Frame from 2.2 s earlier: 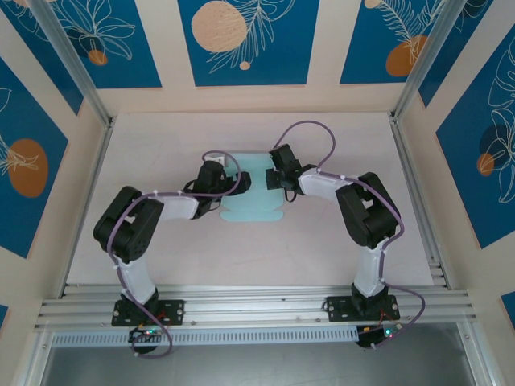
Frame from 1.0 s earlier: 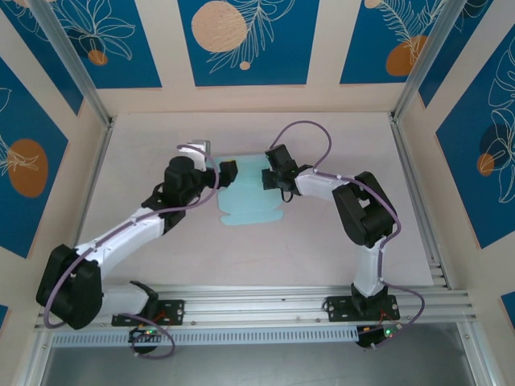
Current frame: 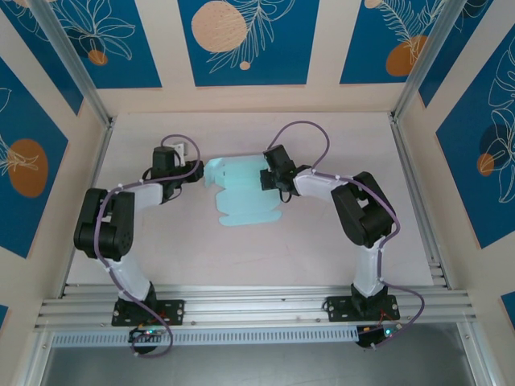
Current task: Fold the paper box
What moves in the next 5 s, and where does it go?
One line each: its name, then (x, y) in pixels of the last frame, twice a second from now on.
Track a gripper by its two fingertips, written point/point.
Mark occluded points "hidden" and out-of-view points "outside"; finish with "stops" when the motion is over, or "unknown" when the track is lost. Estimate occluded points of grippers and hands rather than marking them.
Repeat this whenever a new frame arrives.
robot's left gripper: (194, 167)/(203, 166) (207, 170)/(212, 169) (214, 174)/(215, 173) (215, 179)/(215, 179) (232, 182)/(233, 182) (229, 183)/(234, 184) (219, 177)/(223, 178) (210, 179)/(219, 183) (175, 164)/(185, 166) (187, 156)/(194, 157) (199, 172)/(206, 172)

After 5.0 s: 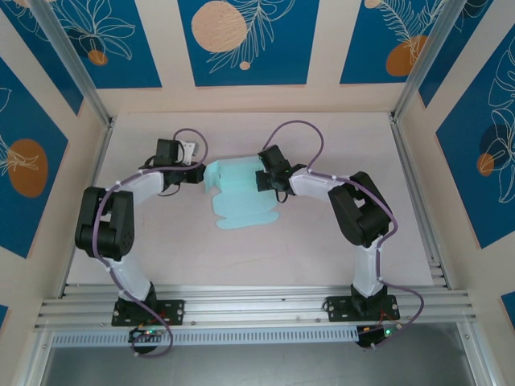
light blue paper box: (243, 191) (246, 191) (244, 190) (242, 189) (238, 185) (234, 180) (233, 176) (230, 172) (230, 175) (227, 184) (226, 190)
robot's left gripper: (199, 171)/(205, 171) (209, 180)/(215, 181) (210, 183)/(219, 185) (214, 179)/(225, 183) (212, 172)/(221, 175) (215, 164)/(224, 166) (212, 157)/(225, 161) (216, 151)/(226, 154) (217, 154)/(227, 158) (215, 166)/(224, 169) (212, 175)/(221, 177)
robot's right gripper: (263, 178)/(264, 178) (263, 178)/(264, 178) (262, 177)/(263, 177) (261, 177)/(262, 177) (261, 177)/(262, 177) (260, 176)/(261, 176) (260, 175)/(260, 175) (258, 175)/(259, 175) (258, 176)/(259, 176) (255, 186)/(256, 186) (253, 193)/(254, 193)

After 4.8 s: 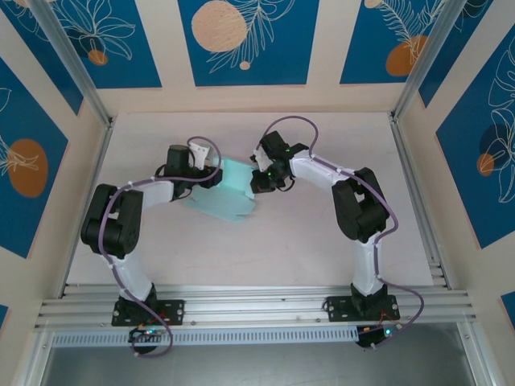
light blue paper box: (225, 189) (226, 192) (230, 194) (234, 195) (236, 195) (235, 198) (232, 199) (228, 200) stops
robot's left gripper: (213, 170)/(222, 173) (213, 177)/(220, 178) (218, 178)/(219, 178) (215, 180)/(217, 180) (213, 180)/(214, 181) (206, 184)/(208, 184) (208, 189)/(209, 189) (203, 189)/(204, 189) stops
robot's right gripper: (254, 191)/(254, 191) (252, 193)/(253, 193) (255, 194)/(258, 193) (255, 187)/(260, 186) (258, 182)/(260, 181) (254, 183)/(256, 183) (254, 189)/(262, 187) (249, 189)/(261, 186) (247, 191)/(258, 188) (250, 191)/(251, 191) (248, 191)/(249, 191)

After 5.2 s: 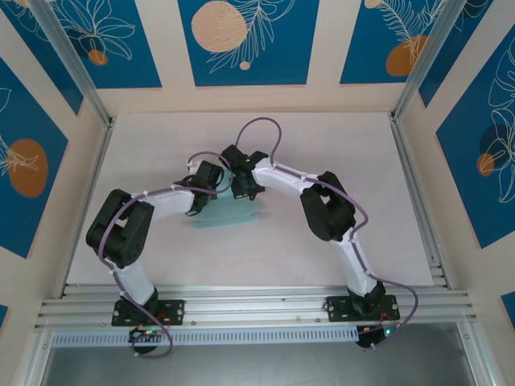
light blue paper box: (226, 197) (234, 203) (241, 208) (235, 202) (236, 202) (243, 202) (255, 202) (260, 199) (262, 193) (264, 188) (265, 186)
robot's left gripper: (195, 187)/(202, 187) (191, 180)/(213, 176) (185, 184)/(205, 177) (189, 187)/(205, 181) (190, 193)/(199, 190) (198, 203)/(205, 201) (226, 220)/(232, 219) (250, 221)/(257, 220) (218, 182)/(234, 184) (227, 149)/(238, 159) (241, 160)/(248, 169)
robot's right gripper: (247, 191)/(248, 191) (252, 195)/(253, 195) (257, 201)/(260, 199) (243, 181)/(255, 171) (276, 147)/(287, 144) (284, 223)/(293, 224) (278, 208)/(286, 210) (276, 169)/(283, 171) (309, 164)/(319, 165) (306, 175)/(325, 176) (290, 185)/(307, 182)

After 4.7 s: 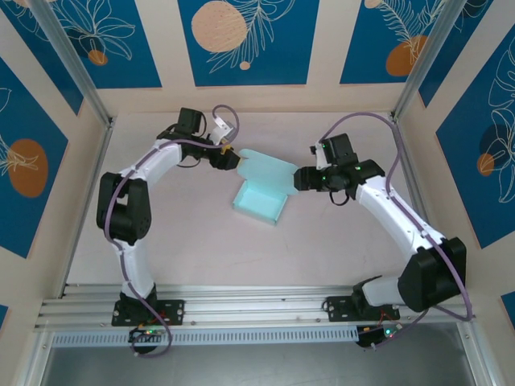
light blue paper box: (265, 186) (265, 186) (263, 182) (259, 173) (253, 164) (253, 161) (247, 165) (243, 172) (239, 178) stops
robot's left gripper: (234, 151)/(242, 161) (241, 161)/(248, 169) (245, 162)/(248, 166) (243, 159)/(243, 159) (234, 155)/(234, 155) (230, 153)/(230, 153) (230, 156)/(230, 156) (228, 166)/(228, 166) (224, 181)/(229, 180) (215, 191)/(239, 189) (193, 193)/(218, 187)
robot's right gripper: (298, 181)/(317, 180) (290, 184)/(305, 181) (290, 183)/(298, 181) (284, 170)/(287, 169) (273, 156)/(276, 155) (266, 146)/(269, 145) (265, 152)/(269, 151) (263, 165)/(267, 165) (260, 182)/(265, 181) (256, 184)/(261, 183) (255, 185)/(261, 183)

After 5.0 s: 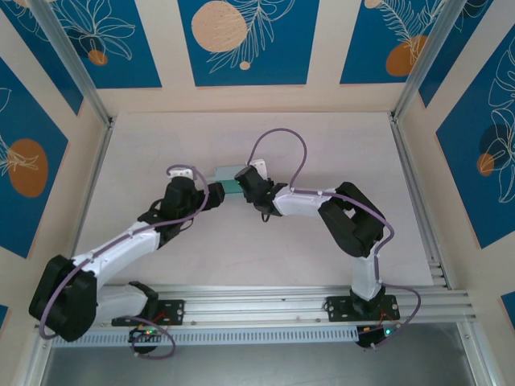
light blue paper box: (236, 180) (237, 182) (235, 183) (235, 186) (235, 189) (235, 192) (234, 193) (233, 194) stops
robot's left gripper: (192, 192)/(218, 187) (198, 161)/(224, 159) (204, 169)/(230, 170) (203, 172)/(229, 173) (202, 172)/(228, 173) (197, 170)/(224, 170) (196, 186)/(222, 186) (200, 194)/(218, 194) (205, 193)/(215, 192) (201, 195)/(216, 193) (173, 189)/(196, 180)
robot's right gripper: (255, 185)/(261, 183) (252, 187)/(260, 185) (251, 189)/(264, 185) (243, 187)/(267, 180) (240, 161)/(269, 154) (249, 169)/(275, 166) (253, 178)/(266, 177) (255, 190)/(268, 190) (252, 191)/(264, 191) (242, 201)/(258, 192) (231, 217)/(246, 192)

